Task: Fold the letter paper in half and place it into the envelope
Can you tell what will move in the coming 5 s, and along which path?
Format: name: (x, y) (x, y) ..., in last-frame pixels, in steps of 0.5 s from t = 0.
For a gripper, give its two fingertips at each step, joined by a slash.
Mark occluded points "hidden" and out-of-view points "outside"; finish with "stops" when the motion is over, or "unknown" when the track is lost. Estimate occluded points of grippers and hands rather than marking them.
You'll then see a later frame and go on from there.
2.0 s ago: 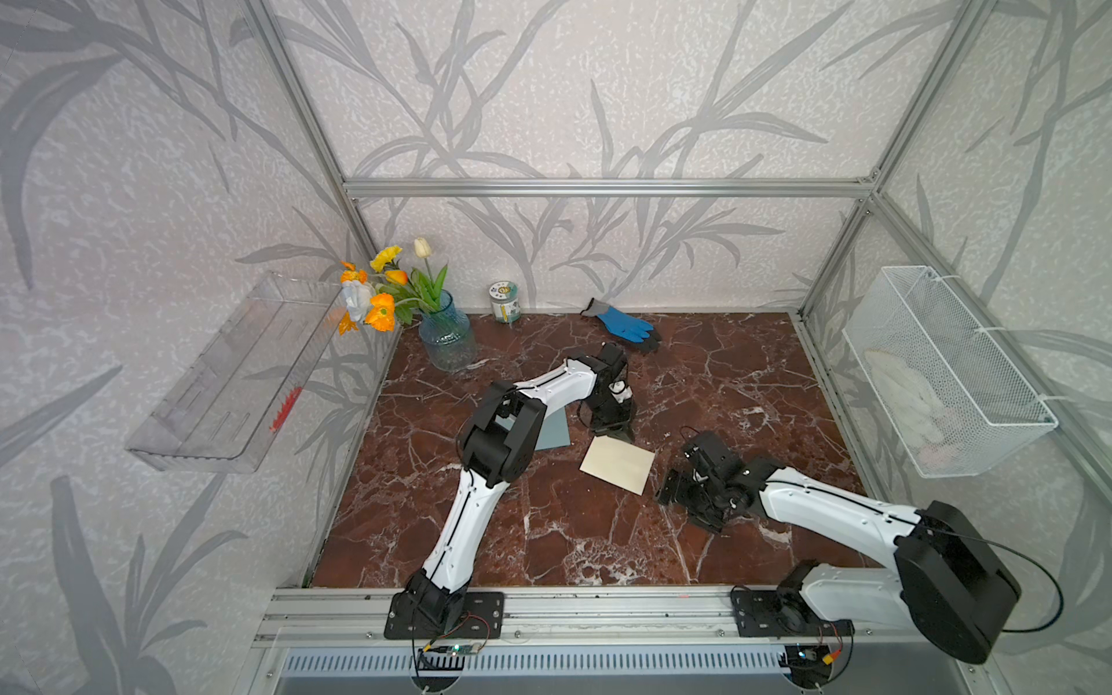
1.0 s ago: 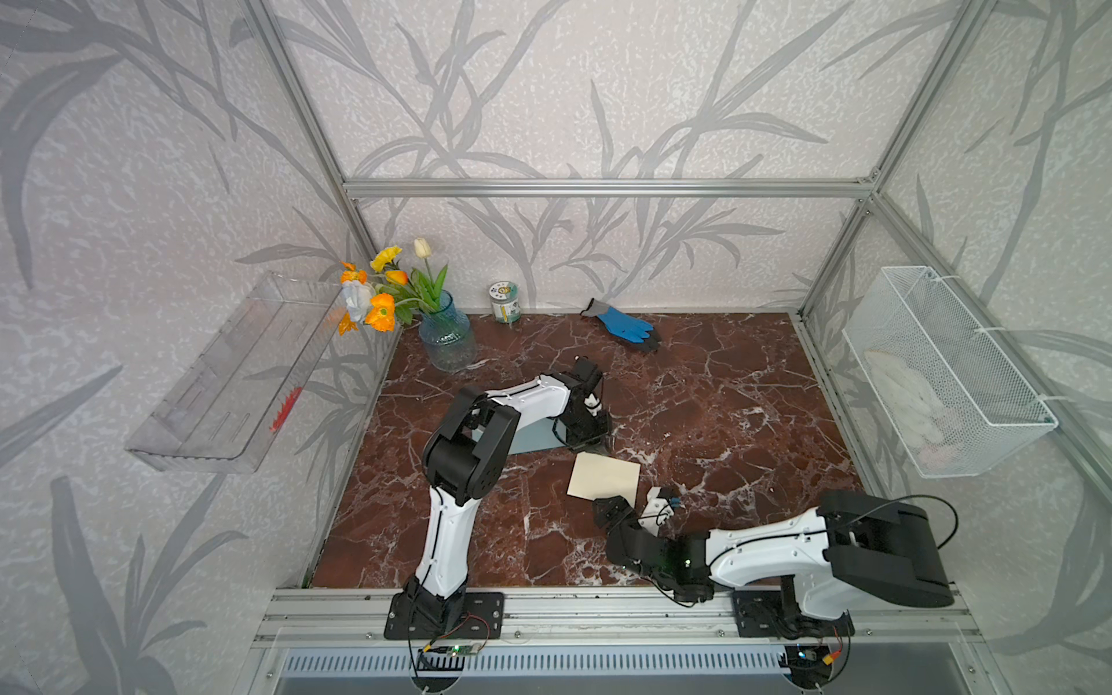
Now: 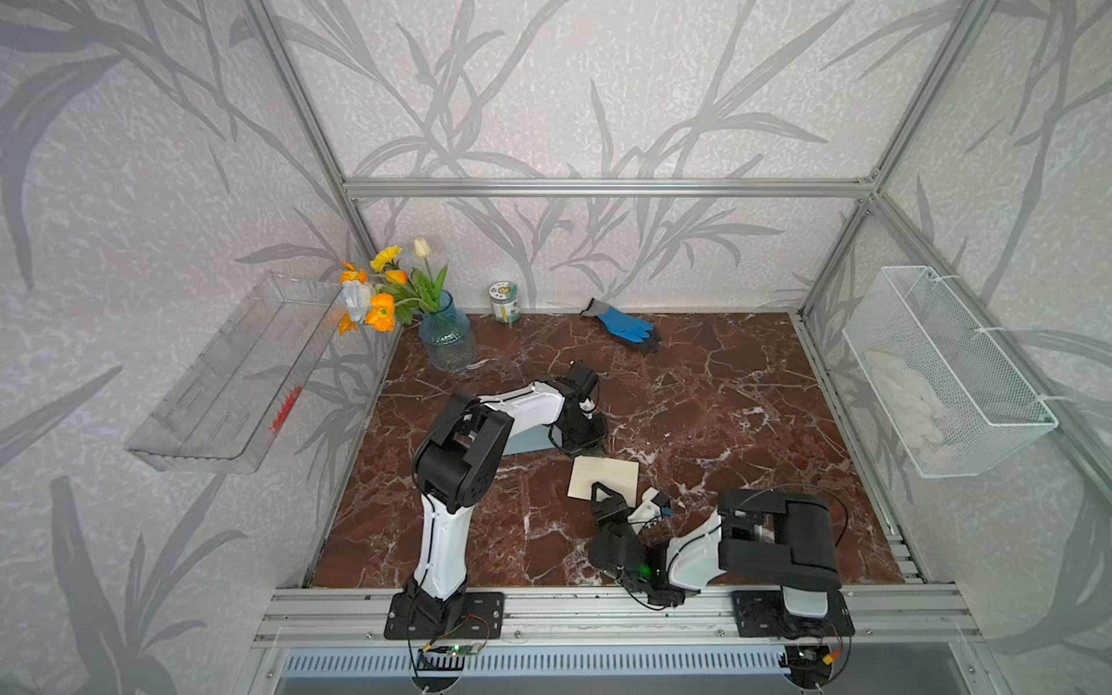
cream letter paper: (603, 480) (606, 481) (641, 468) (659, 420) (649, 414) (648, 414) (647, 412) (643, 394) (597, 393) (588, 394) (584, 386)
grey-blue envelope: (520, 427) (520, 427) (520, 427) (520, 427) (520, 427) (520, 427) (523, 426) (531, 400) (559, 411) (556, 410) (567, 417)
robot's left gripper: (603, 454)/(603, 454) (601, 455)/(602, 455) (578, 444)/(604, 433) (514, 360)/(545, 354) (497, 392)/(527, 407) (494, 387)/(516, 406) (513, 399)/(518, 403) (516, 385)/(517, 385) (548, 387)/(548, 387) (545, 391)/(545, 391) (557, 396)/(558, 397)
robot's right gripper: (599, 486)/(604, 502) (602, 499)/(602, 499) (643, 493)/(644, 494) (667, 431)/(668, 431) (662, 420)/(662, 420) (664, 421)/(664, 421) (661, 419)/(662, 419) (661, 406)/(662, 406) (611, 397)/(611, 397) (600, 399)/(600, 399) (588, 388)/(589, 388)

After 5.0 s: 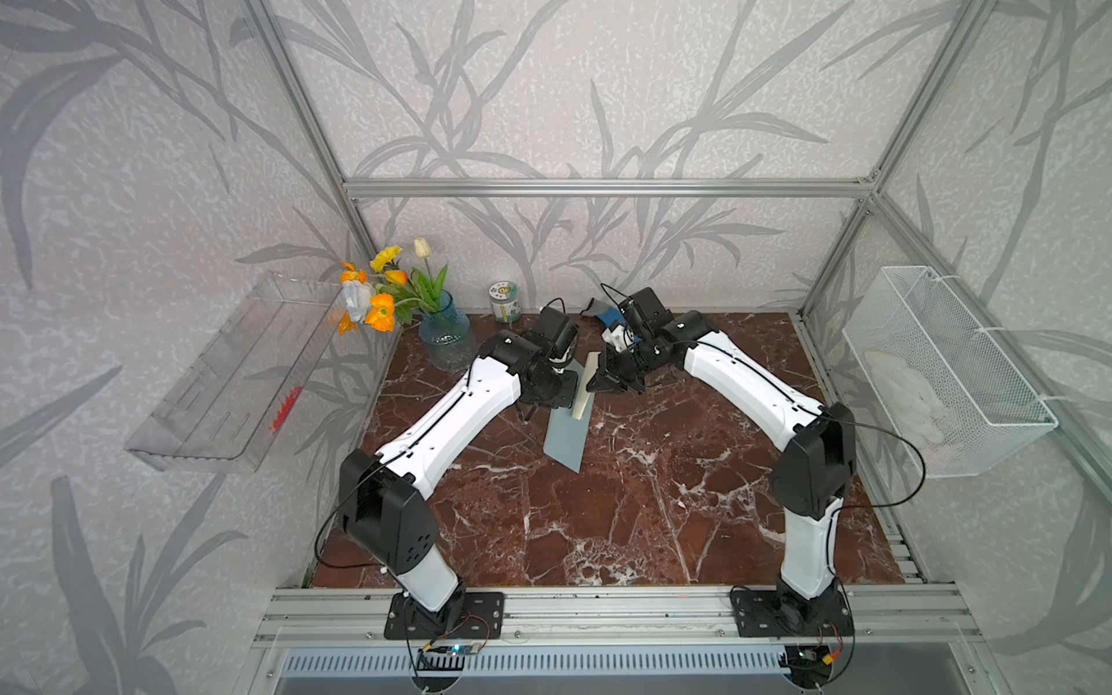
cream letter paper: (584, 386) (579, 379) (577, 380) (577, 382) (578, 381) (579, 387) (578, 389) (577, 389) (573, 391) (566, 403) (554, 408)
robot's right gripper: (588, 387)/(588, 388) (579, 380)/(579, 381) (581, 375)/(582, 375) (581, 381)/(582, 381) (582, 383)/(582, 384) (574, 389)/(575, 390) (574, 386)/(574, 387) (575, 391)/(576, 391) (570, 386)/(570, 387) (563, 393)/(564, 393) (559, 396)/(563, 398)

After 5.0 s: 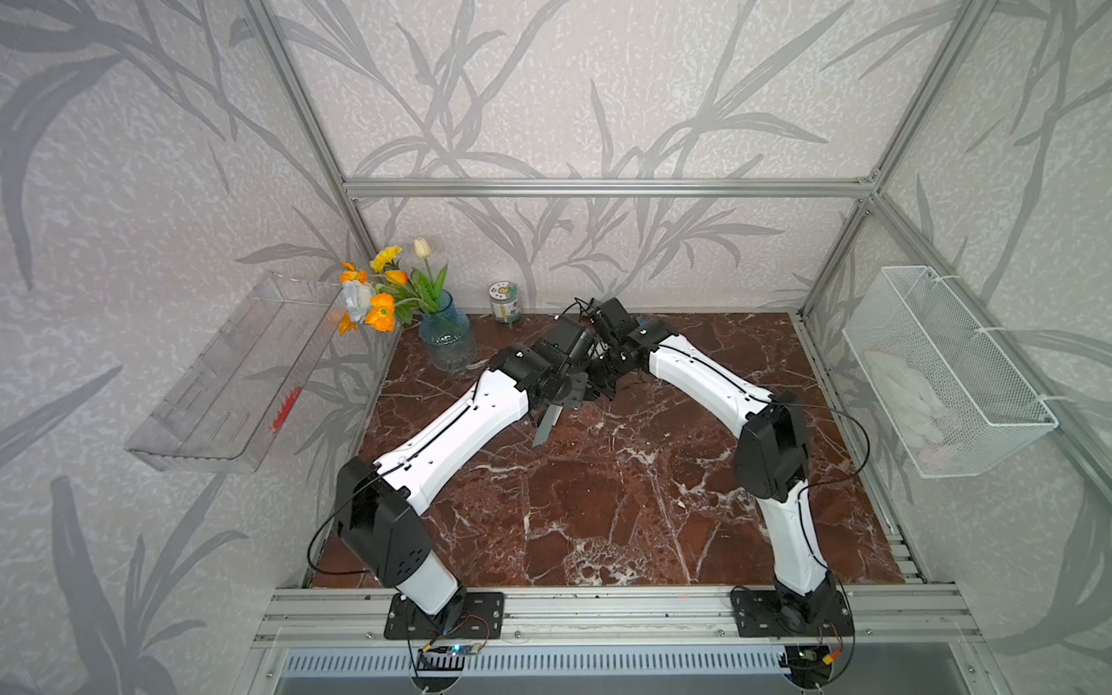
cream letter paper: (554, 408) (556, 414) (579, 419) (612, 447) (631, 467) stops
grey-blue envelope: (554, 403) (556, 405) (579, 414) (612, 444) (631, 466) stops
robot's left gripper: (565, 388)/(566, 388) (559, 384)/(559, 384) (575, 391)/(576, 391) (606, 426)/(607, 426) (604, 461)/(604, 461) (606, 458)/(606, 458) (607, 460)/(607, 460) (606, 462)/(607, 462) (605, 462)/(605, 462) stops
robot's right gripper: (559, 396)/(563, 398) (555, 389)/(583, 408) (631, 363)/(648, 377) (645, 393)/(645, 393) (617, 427)/(617, 427) (622, 436)/(622, 436) (614, 440)/(615, 440) stops

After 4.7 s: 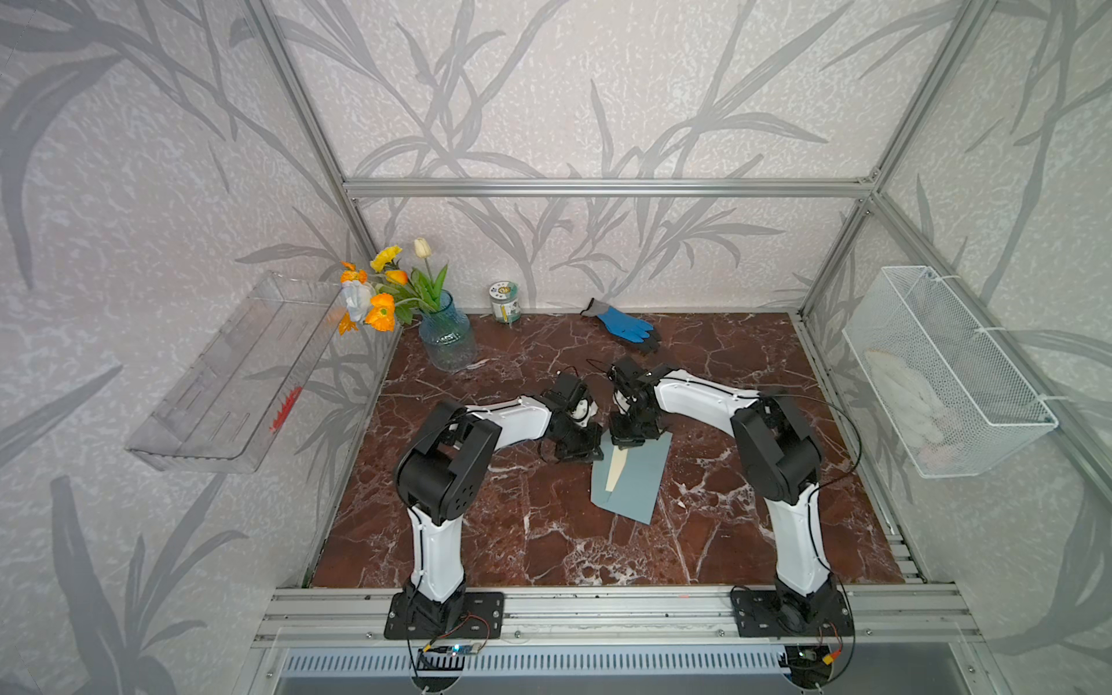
cream letter paper: (631, 473) (630, 472) (628, 471) (624, 471) (621, 470) (615, 466) (612, 469) (613, 472) (618, 471) (618, 454) (611, 440)
grey-blue envelope: (629, 473) (628, 472) (627, 471) (624, 471) (620, 470) (613, 466) (610, 469) (612, 470) (618, 469) (618, 451) (611, 437)
robot's left gripper: (599, 457)/(600, 457) (598, 456)/(599, 456) (597, 455)/(598, 455) (595, 454)/(595, 454) (592, 456)/(592, 455) (584, 456)/(585, 456) (585, 455)/(585, 455) (590, 457)/(599, 458) (596, 466)/(602, 466) (595, 464)/(599, 465) (599, 413)/(599, 413)
robot's right gripper: (619, 447)/(619, 447) (608, 449)/(609, 449) (615, 451)/(615, 451) (616, 451)/(617, 451) (617, 453)/(617, 453) (605, 418)/(623, 421) (621, 455)/(622, 455) (613, 457)/(614, 457) (617, 452)/(621, 453) (627, 449)/(639, 452) (640, 444)/(641, 444)

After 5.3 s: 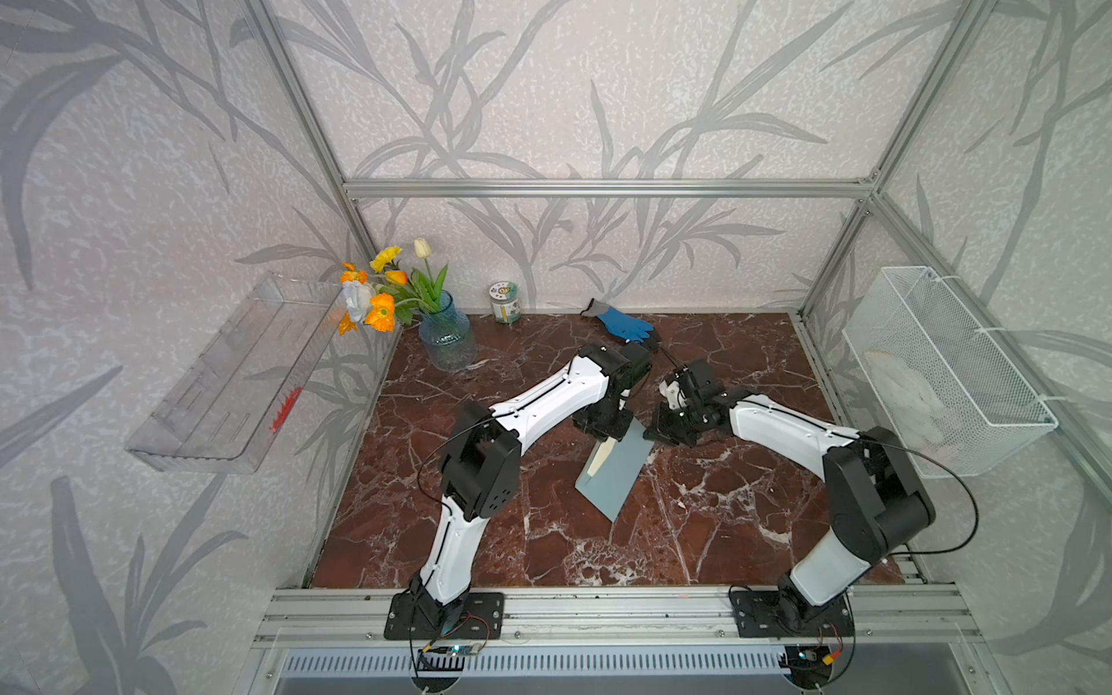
robot's left gripper: (601, 438)/(601, 438) (615, 424)/(615, 424) (635, 436)/(636, 436) (633, 452)/(634, 452) (632, 453)/(633, 453) (634, 450)/(634, 451) (633, 451)/(634, 451) (636, 449)/(637, 450) (632, 446)/(633, 446) stops

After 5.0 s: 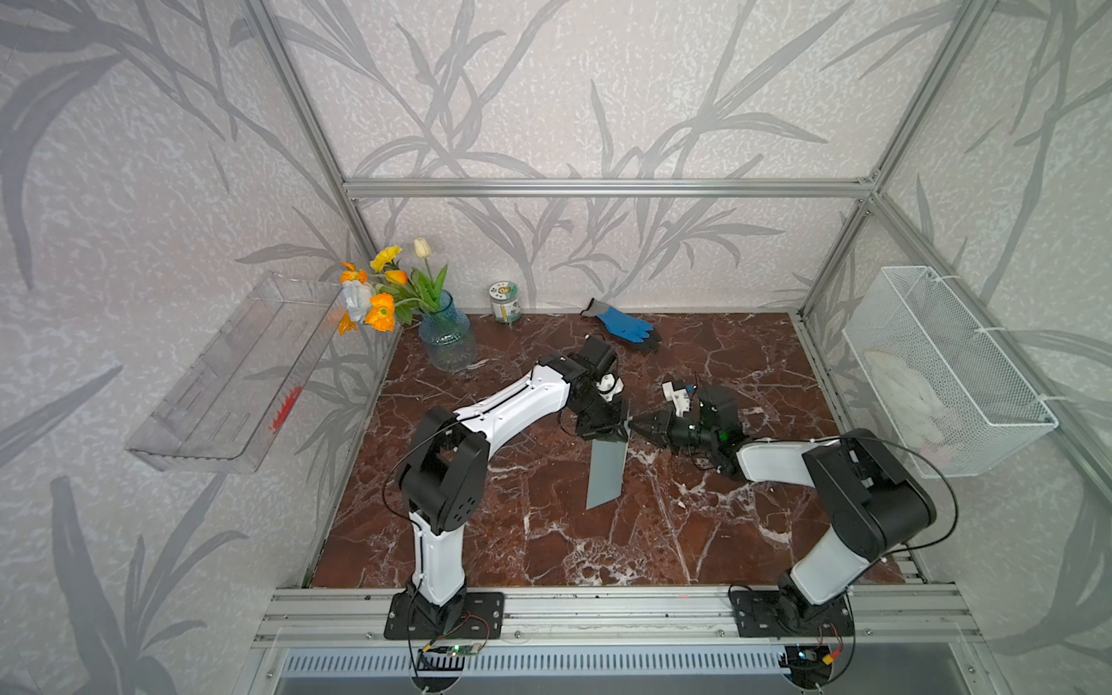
cream letter paper: (608, 462) (608, 464) (617, 459) (618, 461) (613, 471) (610, 475) (622, 461) (640, 449) (627, 481) (626, 490) (632, 497)
grey-blue envelope: (608, 459) (608, 459) (615, 453) (616, 456) (611, 467) (609, 471) (620, 458) (638, 446) (627, 481) (626, 489) (632, 495)
robot's left gripper: (627, 440)/(627, 440) (626, 439)/(627, 438) (630, 433)/(631, 433) (631, 431)/(632, 431) (626, 438)/(627, 438) (622, 441)/(623, 440) (632, 418)/(632, 418) (627, 435)/(627, 434) (600, 470)/(601, 470) (606, 476)/(607, 476) (617, 486)/(620, 487)
robot's right gripper: (629, 424)/(629, 425) (623, 423)/(623, 424) (622, 416)/(622, 417) (621, 417)/(621, 417) (610, 432)/(611, 432) (599, 442)/(599, 443) (630, 400)/(636, 409) (676, 387)/(684, 394) (660, 416)/(663, 418) (639, 488)/(639, 488) (632, 492)/(632, 492)

